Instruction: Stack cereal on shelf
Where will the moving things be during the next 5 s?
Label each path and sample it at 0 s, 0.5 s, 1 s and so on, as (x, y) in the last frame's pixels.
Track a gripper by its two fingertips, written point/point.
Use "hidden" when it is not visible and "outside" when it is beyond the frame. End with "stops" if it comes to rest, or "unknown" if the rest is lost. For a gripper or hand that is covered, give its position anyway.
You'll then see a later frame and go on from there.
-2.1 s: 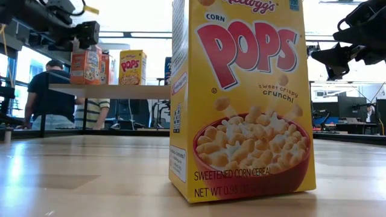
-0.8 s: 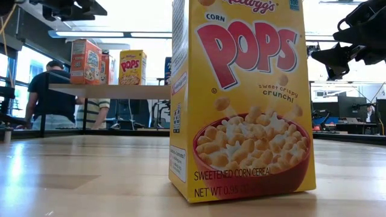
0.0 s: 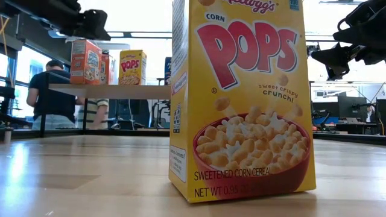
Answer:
robot's left gripper: (97, 36)/(110, 38) (94, 46)/(108, 49) (90, 50)/(104, 53) (89, 51)/(104, 54) (98, 37)/(112, 38) outside outside outside outside (123, 18)/(133, 12) (100, 31)/(112, 27)

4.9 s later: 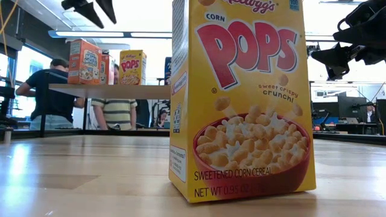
orange Mini-Wheats cereal box: (84, 62) (84, 62) (84, 62) (84, 62) (84, 62) (84, 62) (86, 61) (87, 60) (89, 59) (91, 61) (92, 63)
robot's left gripper: (104, 28)/(115, 24) (87, 37)/(100, 35) (82, 44)/(95, 42) (85, 49)/(98, 48) (82, 52)/(95, 52) (84, 52)/(93, 52) (84, 46)/(89, 46) (94, 45)/(94, 44) (94, 45)/(92, 45) (95, 50)/(93, 50) (96, 53)/(95, 52)

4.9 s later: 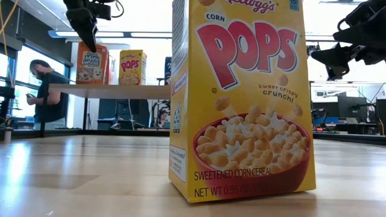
robot's left gripper: (96, 53)/(95, 52) (95, 54)/(94, 53) (93, 54)/(92, 53) (90, 42)/(91, 42) (81, 31)/(84, 27) (83, 46)/(87, 42) (81, 56)/(86, 53) (81, 63)/(86, 61) (80, 63)/(85, 62) (76, 69)/(81, 68) (74, 68)/(79, 69)

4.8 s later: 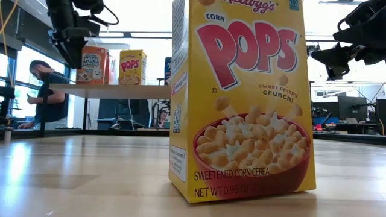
robot's left gripper: (75, 68)/(80, 69) (65, 68)/(71, 69) (77, 67)/(82, 65) (82, 70)/(87, 69) (76, 70)/(82, 70) (75, 70)/(80, 70) (75, 69)/(80, 71) (75, 69)/(79, 71) (74, 63)/(80, 62) (90, 50)/(94, 43) (121, 25)/(124, 12)

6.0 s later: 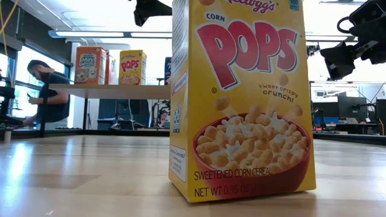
robot's left gripper: (176, 13)/outside (181, 18)/outside (180, 18)/outside (180, 18)/outside (180, 18)/outside (180, 19)/(182, 0) (176, 24)/(178, 8) (176, 25)/(176, 9) (176, 25)/(176, 9) (176, 25)/(176, 9) (173, 29)/(174, 13)
robot's right gripper: (344, 46)/(317, 64) (330, 38)/(309, 58) (340, 21)/(314, 42) outside outside outside outside outside (292, 8)/(299, 17) (284, 38)/(299, 46) (280, 61)/(299, 65)

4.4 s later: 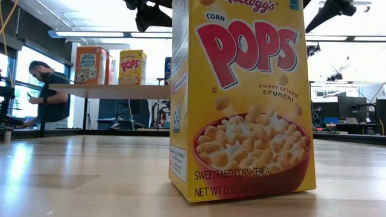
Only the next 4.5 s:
robot's left gripper: (176, 25)/(176, 9) (174, 27)/(175, 11) (168, 35)/(168, 20) stops
robot's right gripper: (286, 32)/(300, 41) (281, 58)/(300, 62) (277, 75)/(298, 77) (279, 90)/(299, 89) (278, 98)/(297, 96) (276, 108)/(296, 105) (278, 111)/(294, 108) (281, 110)/(293, 108) (279, 109)/(289, 108) (279, 107)/(287, 107)

